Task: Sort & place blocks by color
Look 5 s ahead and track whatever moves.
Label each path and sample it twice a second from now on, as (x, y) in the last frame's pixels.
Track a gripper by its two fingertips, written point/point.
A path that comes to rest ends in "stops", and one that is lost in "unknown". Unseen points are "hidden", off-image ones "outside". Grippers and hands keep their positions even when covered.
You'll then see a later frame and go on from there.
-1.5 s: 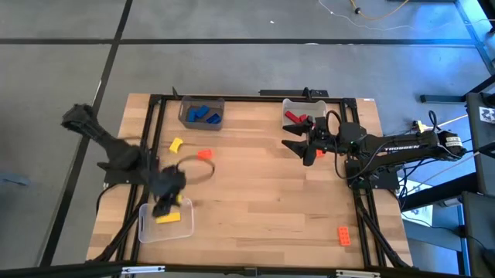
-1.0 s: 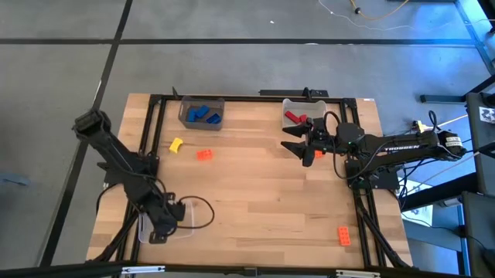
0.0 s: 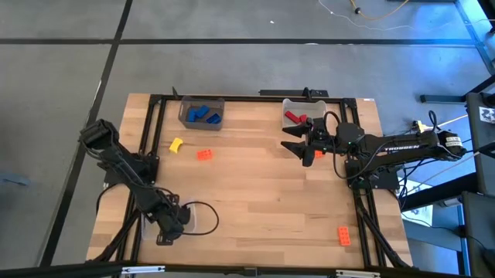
yellow arch block: (176, 144) (176, 144) (176, 144) (176, 144) (176, 144) (176, 144) (176, 144) (176, 144) (175, 145) (180, 142) (205, 129)
robot's left gripper: (175, 220)/(174, 231) (170, 211)/(169, 223) (194, 173)/(194, 185) (227, 127)/(229, 138) (231, 136)/(231, 147) (230, 134)/(231, 145) (205, 119)/(213, 126) (171, 137)/(181, 142) (172, 143)/(181, 147) (175, 148)/(180, 150) (209, 131)/(212, 134)

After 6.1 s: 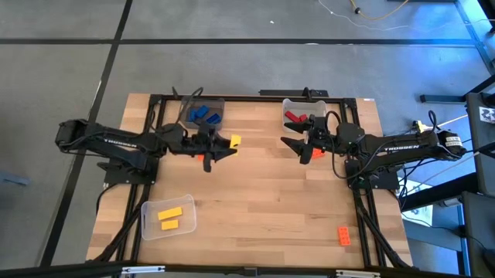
yellow arch block: (234, 143) (208, 176) (182, 210) (178, 217) (178, 218) (180, 221) stops
robot's left gripper: (237, 145)/(237, 150) (215, 199)/(214, 203) (173, 220)/(174, 225) (173, 215)/(174, 221) (169, 215)/(171, 226) (169, 195)/(171, 206) (194, 145)/(199, 156) (219, 131)/(221, 142) stops

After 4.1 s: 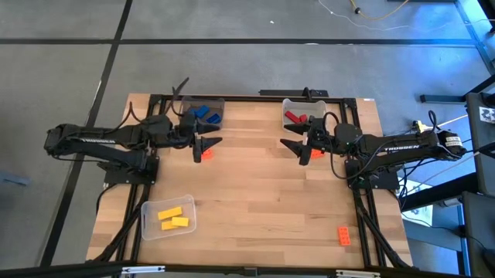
orange studded brick: (316, 153) (316, 153) (316, 153) hidden (316, 153) (315, 152) (309, 158) (304, 186) (331, 246) hidden hidden
robot's right gripper: (280, 140)/(284, 126) (280, 140)/(284, 126) (284, 136)/(293, 128) (315, 156)/(317, 141) (319, 160)/(319, 146) (318, 158)/(318, 150) (303, 151)/(304, 145) (300, 193)/(304, 189) (327, 248)/(334, 246) (327, 243)/(333, 241) (323, 244)/(337, 240)

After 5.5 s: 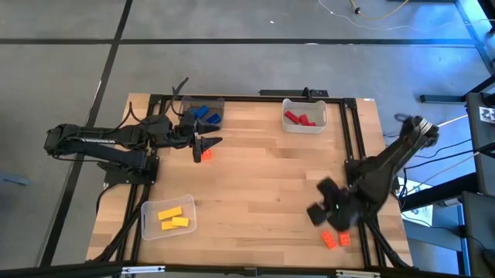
orange studded brick: (204, 154) (204, 154) (204, 154) (204, 154) (204, 154) (204, 154) (205, 153) (205, 152) (215, 148) (235, 142) (241, 146)
robot's left gripper: (219, 129)/(222, 138) (221, 134)/(222, 144) (221, 135)/(222, 145) (221, 135)/(222, 146) (205, 132)/(210, 141) (202, 150)/(205, 160) (200, 151)/(203, 161) (198, 150)/(201, 160) (204, 149)/(206, 154) (232, 139)/(233, 145) (238, 145)/(238, 151)
robot's right gripper: (310, 215)/(322, 207) (265, 162)/(269, 148) (264, 140)/(265, 128) (270, 141)/(268, 127) (269, 141)/(268, 128) (269, 141)/(268, 128) (269, 139)/(269, 126) (269, 139)/(269, 126) (269, 140)/(268, 128) (256, 154)/(256, 138) (248, 155)/(249, 139)

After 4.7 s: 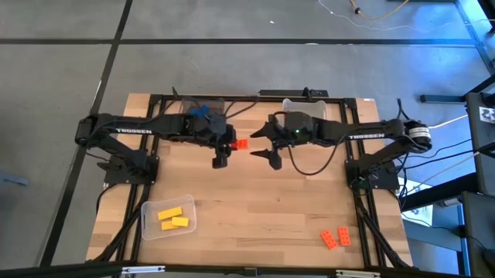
orange studded brick: (239, 144) (242, 147) (242, 147) (272, 142) (292, 140) (300, 169) (316, 220) (338, 240) (342, 244) (339, 240) (338, 239)
robot's left gripper: (235, 142)/(236, 148) (238, 145)/(238, 151) (238, 145)/(238, 151) (224, 131)/(225, 145) (214, 123)/(217, 135) stops
robot's right gripper: (251, 154)/(251, 138) (244, 153)/(245, 138) (243, 153)/(244, 146) (262, 149)/(262, 142) (295, 146)/(296, 140) (294, 159)/(294, 154) (326, 241)/(326, 235) (354, 256)/(358, 251) (339, 245)/(343, 241) (337, 243)/(341, 238) (334, 243)/(340, 236)

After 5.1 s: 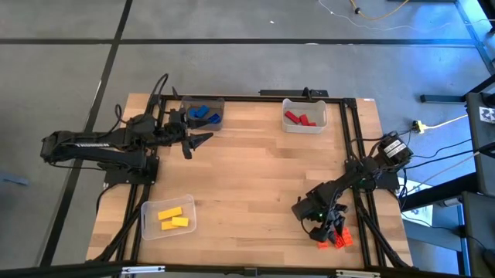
robot's left gripper: (211, 122)/(213, 133) (211, 122)/(213, 133) (211, 120)/(212, 132) (211, 123)/(212, 135) (211, 128)/(211, 135) (195, 143)/(195, 143) (197, 152)/(197, 152) stops
robot's right gripper: (334, 244)/(340, 236) (334, 237)/(336, 229) (267, 173)/(268, 166) (286, 135)/(284, 127) (287, 136)/(286, 128) (287, 136)/(286, 128) (288, 135)/(286, 128) (292, 138)/(291, 133) (297, 155)/(297, 155) (311, 153)/(311, 153) (313, 169)/(313, 169)

